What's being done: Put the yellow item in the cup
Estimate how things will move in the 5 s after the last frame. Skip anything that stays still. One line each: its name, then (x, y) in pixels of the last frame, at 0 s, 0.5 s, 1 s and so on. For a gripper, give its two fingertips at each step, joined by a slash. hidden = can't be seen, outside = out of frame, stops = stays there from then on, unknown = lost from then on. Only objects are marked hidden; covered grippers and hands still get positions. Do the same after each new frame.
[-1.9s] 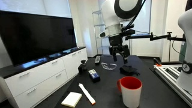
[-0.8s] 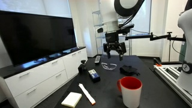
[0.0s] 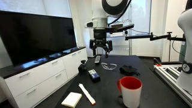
gripper: (95, 55)/(106, 58) (90, 57)/(104, 59) (73, 63)/(90, 64) (71, 69)/(88, 70) (68, 87)/(88, 83) (58, 97)/(79, 90) outside/(69, 101) outside/(71, 107) outside outside/(73, 107) outside

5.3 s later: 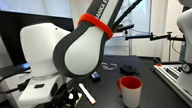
yellow block: hidden hidden hidden hidden hidden hidden hidden (112, 76) (119, 76) (125, 77) (124, 79)
gripper: outside outside outside outside outside (80, 88)/(87, 83) (97, 81)/(103, 76) (112, 78)/(117, 72) (122, 75)/(125, 69) (121, 79)/(124, 73) (120, 82)/(123, 76)

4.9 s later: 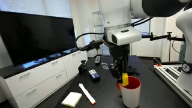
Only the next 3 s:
yellow block: (124, 79) (128, 79) hidden hidden hidden hidden hidden
gripper: (120, 82)/(123, 76) (124, 81)/(127, 75) (124, 81)/(127, 72) (120, 80)/(126, 68) (95, 63)/(107, 57) (89, 65)/(102, 60) (87, 65)/(100, 60)

